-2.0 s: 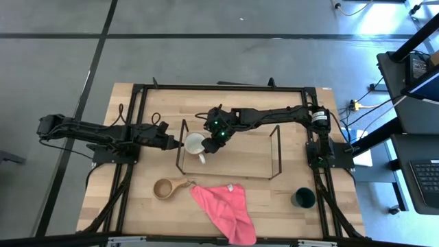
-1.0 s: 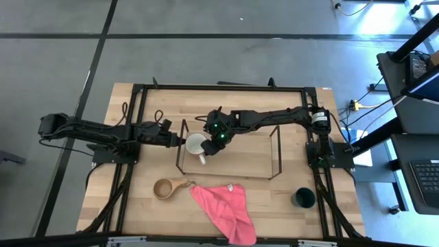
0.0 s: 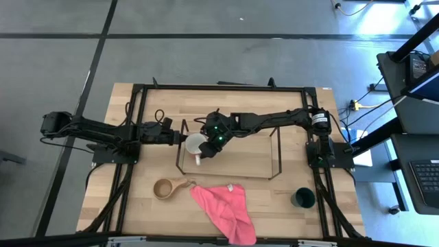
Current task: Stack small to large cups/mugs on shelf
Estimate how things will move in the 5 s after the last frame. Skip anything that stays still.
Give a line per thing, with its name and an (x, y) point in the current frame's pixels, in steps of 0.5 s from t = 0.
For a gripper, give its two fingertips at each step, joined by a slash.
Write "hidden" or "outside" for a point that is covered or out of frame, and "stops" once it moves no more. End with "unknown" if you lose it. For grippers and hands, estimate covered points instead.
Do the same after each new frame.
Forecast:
robot's right gripper: (200, 158)/(201, 158) (201, 160)/(201, 160) (201, 160)/(201, 160) (201, 160)/(201, 159) (202, 157)/(202, 156) (202, 154)/(202, 154) (202, 153)/(202, 153) (200, 147)/(200, 147) stops

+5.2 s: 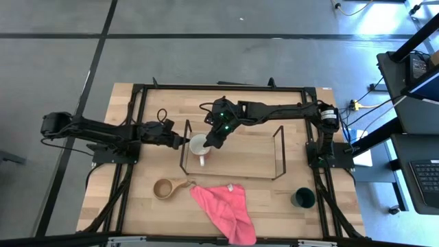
robot's left gripper: (191, 140)/(191, 140) (191, 141)/(191, 141) (192, 140)/(192, 140) (191, 140)/(192, 140) (191, 140)/(192, 140) (192, 142)/(192, 142) (192, 142)/(192, 142) (192, 143)/(192, 143) (191, 144)/(192, 144) (188, 146)/(188, 146) (179, 149)/(179, 149)
robot's right gripper: (204, 146)/(204, 146) (204, 144)/(204, 144) (208, 152)/(208, 152) (210, 161)/(210, 161) (206, 159)/(206, 159) (206, 159)/(206, 158) (206, 162)/(206, 162) (204, 162)/(204, 162) (203, 159)/(203, 159) (209, 151)/(209, 151) (219, 133)/(219, 133)

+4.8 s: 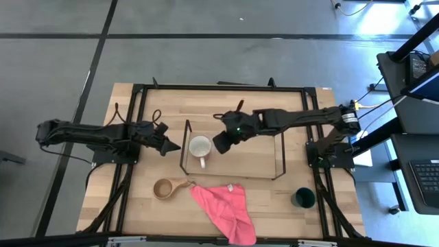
robot's left gripper: (181, 148)/(181, 148) (178, 151)/(178, 151) (178, 151)/(178, 151) (178, 151)/(178, 151) (178, 151)/(178, 151) (178, 151)/(178, 151) (178, 151)/(178, 151) (179, 148)/(179, 148) (180, 146)/(180, 146) (181, 140)/(181, 140) (163, 125)/(163, 125)
robot's right gripper: (216, 140)/(217, 140) (221, 123)/(222, 123) (221, 116)/(221, 116) (220, 114)/(220, 114) (221, 109)/(221, 109) (222, 109)/(222, 108) (221, 111)/(221, 111) (219, 127)/(219, 127) (219, 140)/(219, 140) (212, 139)/(212, 138) (211, 128)/(211, 128)

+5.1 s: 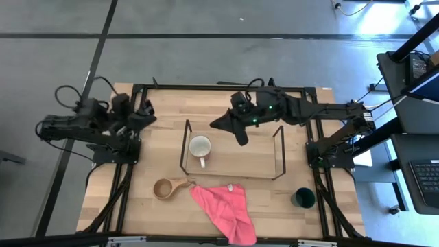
robot's left gripper: (157, 119)/(157, 119) (154, 114)/(153, 114) (155, 113)/(155, 113) (160, 113)/(160, 114) (164, 117)/(164, 117) (166, 119)/(166, 120) (168, 121)/(168, 122) (168, 121)/(168, 122) (169, 121)/(168, 123) (169, 120)/(169, 121) (169, 118)/(169, 119)
robot's right gripper: (210, 126)/(210, 126) (207, 115)/(207, 114) (209, 105)/(209, 104) (250, 102)/(250, 101) (270, 135)/(270, 135) (298, 180)/(298, 180) (310, 195)/(314, 194) (304, 198)/(314, 196) (295, 204)/(302, 203) (293, 204)/(300, 203) (297, 203)/(298, 203)

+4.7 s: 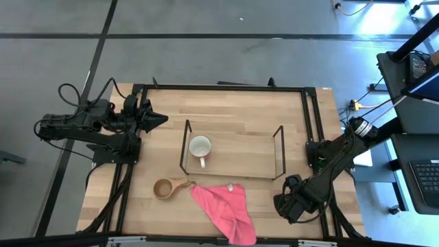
dark teal cup: hidden hidden hidden hidden (238, 165) (233, 156) (231, 152) stops
robot's right gripper: (294, 204)/(300, 203) (296, 206)/(297, 205) (278, 205)/(278, 205) (256, 186)/(257, 186) (242, 163)/(242, 162) (239, 160)/(239, 160) (239, 156)/(239, 155) (237, 157)/(238, 156) (236, 158)/(237, 155) (234, 159)/(234, 156) (232, 158)/(233, 156)

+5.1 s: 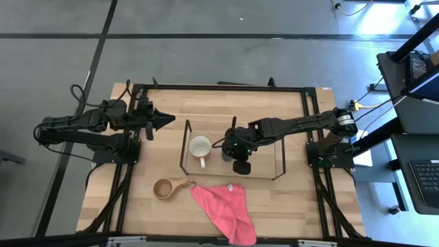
robot's left gripper: (176, 117)/(176, 118) (176, 117)/(176, 118) (175, 120)/(175, 120) (175, 120)/(175, 121) (172, 130)/(172, 131) (156, 154)/(156, 155) (158, 174)/(158, 175) (159, 176)/(160, 182) (158, 175)/(160, 181) (159, 176)/(161, 182) (160, 180)/(160, 181)
robot's right gripper: (232, 158)/(232, 156) (232, 159)/(232, 156) (233, 165)/(233, 162) (230, 162)/(231, 160) (229, 144)/(229, 141) (228, 129)/(229, 127) (232, 129)/(233, 126) (232, 127)/(233, 124) (233, 124)/(234, 122) (234, 123)/(235, 121) (234, 120)/(236, 118)

